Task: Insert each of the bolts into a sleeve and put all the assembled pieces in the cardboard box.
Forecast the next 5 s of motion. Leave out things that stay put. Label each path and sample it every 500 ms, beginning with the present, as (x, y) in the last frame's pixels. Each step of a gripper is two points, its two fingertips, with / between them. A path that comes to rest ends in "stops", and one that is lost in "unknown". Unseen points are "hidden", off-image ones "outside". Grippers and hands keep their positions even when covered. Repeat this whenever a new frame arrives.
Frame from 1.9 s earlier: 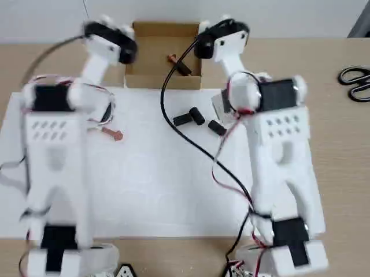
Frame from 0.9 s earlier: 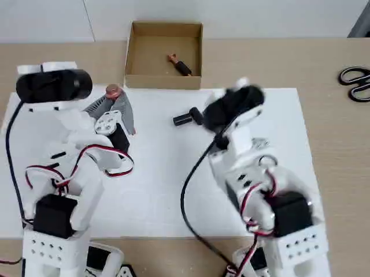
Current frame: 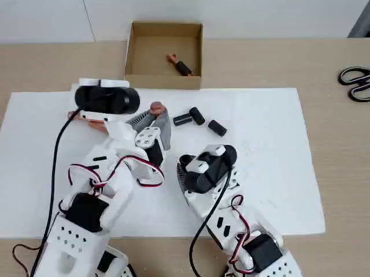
copper bolt: (162, 123) (176, 132) (179, 136) (178, 142) (178, 151) (181, 161) (186, 168) (194, 166) (203, 161) hidden hidden
black sleeve: (187, 163) (186, 165) (187, 167) (187, 167) (187, 168) (188, 170) (189, 172) (196, 169) (204, 165) hidden hidden
left gripper: (153, 111)/(165, 109) (168, 119)/(182, 119) (172, 122)/(184, 123) (168, 129)/(181, 129) (168, 140)/(182, 140) (171, 149)/(185, 151) (176, 154)/(190, 160) (138, 147)/(165, 150) (89, 137)/(131, 135) (78, 143)/(122, 140) (77, 153)/(119, 151)
right gripper: (180, 164)/(193, 158) (179, 166)/(191, 160) (180, 168)/(193, 163) (180, 169)/(193, 163) (180, 169)/(193, 164) (181, 170)/(193, 164) (183, 170)/(195, 164) (189, 165)/(201, 160) (196, 159)/(208, 155) (195, 118)/(206, 114) (191, 69)/(202, 65)

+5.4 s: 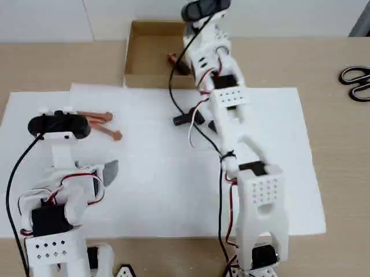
copper bolt: hidden hidden hidden (185, 38) hidden (195, 63) (195, 63) (195, 63) hidden hidden (195, 63)
copper bolt with black sleeve: (180, 65) (180, 65) (180, 65) (176, 67) (171, 68) stops
right gripper: (188, 29)/(199, 25) (186, 38)/(196, 34) (183, 47)/(194, 43) (179, 46)/(204, 39) (193, 38)/(221, 31) (212, 42)/(241, 36) (212, 76)/(239, 72) (208, 105)/(235, 100) (203, 120)/(229, 113) (210, 122)/(235, 116) (217, 124)/(241, 119)

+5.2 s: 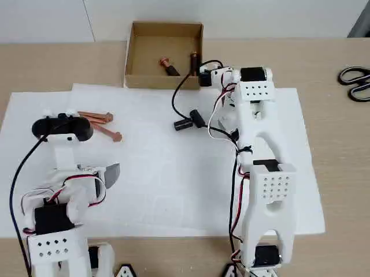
left gripper: (77, 164)/(119, 163) (77, 164)/(119, 163) (77, 164)/(119, 163) (77, 163)/(119, 162) (73, 157)/(116, 157) (65, 132)/(104, 138) (68, 122)/(101, 137) (79, 124)/(108, 144) (87, 123)/(115, 143) (95, 119)/(114, 137) (102, 125)/(123, 148)
right gripper: (220, 125)/(243, 120) (221, 128)/(239, 125) (222, 129)/(234, 127) (223, 128)/(234, 126) (226, 122)/(237, 120) (234, 121)/(246, 120) (239, 122)/(250, 121) (239, 122)/(250, 121) (239, 122)/(250, 121) (238, 130)/(249, 129) (238, 130)/(249, 129)

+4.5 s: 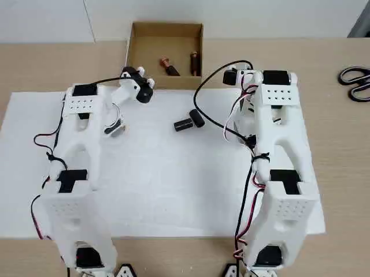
copper bolt: (109, 126) hidden (109, 126) (109, 126) (109, 126) hidden hidden hidden (124, 136) (125, 139) (121, 138)
left gripper: (95, 119)/(114, 137) (102, 125)/(123, 148) (94, 114)/(108, 130) (91, 111)/(96, 130) (101, 115)/(106, 136) (104, 120)/(107, 133) (109, 125)/(111, 133) (121, 131)/(125, 137) (123, 132)/(131, 137) (121, 137)/(130, 140) (117, 134)/(126, 137)
right gripper: (238, 130)/(249, 129) (238, 130)/(249, 129) (238, 130)/(249, 129) (238, 130)/(249, 129) (231, 131)/(243, 129) (231, 131)/(242, 129) (230, 131)/(242, 129) (230, 131)/(242, 129) (230, 131)/(242, 129) (230, 131)/(242, 129) (234, 129)/(245, 128)

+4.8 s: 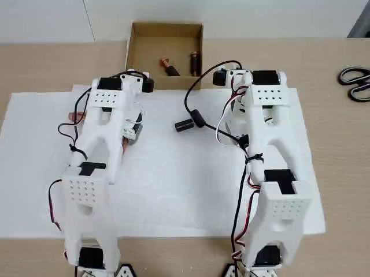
copper bolt: (125, 140) (115, 135) (109, 130) (123, 127) (142, 125) (167, 136) (178, 150) (178, 150) (179, 151) (179, 155) (180, 162)
black sleeve: hidden hidden hidden hidden hidden (192, 166) (189, 168) (188, 169) (187, 170) (186, 171) (184, 172)
left gripper: (121, 138)/(130, 141) (111, 129)/(120, 131) (104, 120)/(115, 121) (111, 115)/(125, 113) (128, 113)/(142, 110) (156, 122)/(171, 121) (168, 134)/(182, 135) (168, 134)/(183, 135) (169, 136)/(183, 137) (169, 141)/(184, 142) (169, 149)/(184, 151)
right gripper: (230, 131)/(242, 129) (239, 127)/(251, 126) (242, 127)/(253, 125) (221, 142)/(232, 138) (199, 160)/(210, 155) (185, 167)/(198, 162) (182, 170)/(195, 164) (181, 171)/(194, 165) (180, 172)/(193, 166) stops

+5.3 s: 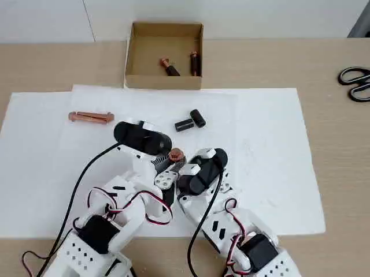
copper bolt: (180, 167) (183, 170) (186, 173) hidden hidden hidden hidden hidden hidden (178, 65) (179, 66)
left gripper: (170, 155)/(185, 158) (155, 148)/(177, 148) (140, 140)/(169, 138) (108, 145)/(141, 144) (81, 156)/(116, 154) stops
right gripper: (178, 174)/(190, 168) (179, 173)/(191, 167) (179, 172)/(192, 166) (197, 154)/(209, 149) (210, 102)/(221, 97) (193, 43)/(204, 39) (182, 51)/(193, 47) (177, 60)/(188, 55) (173, 58)/(193, 51) (175, 58)/(208, 48) (186, 82)/(215, 74)

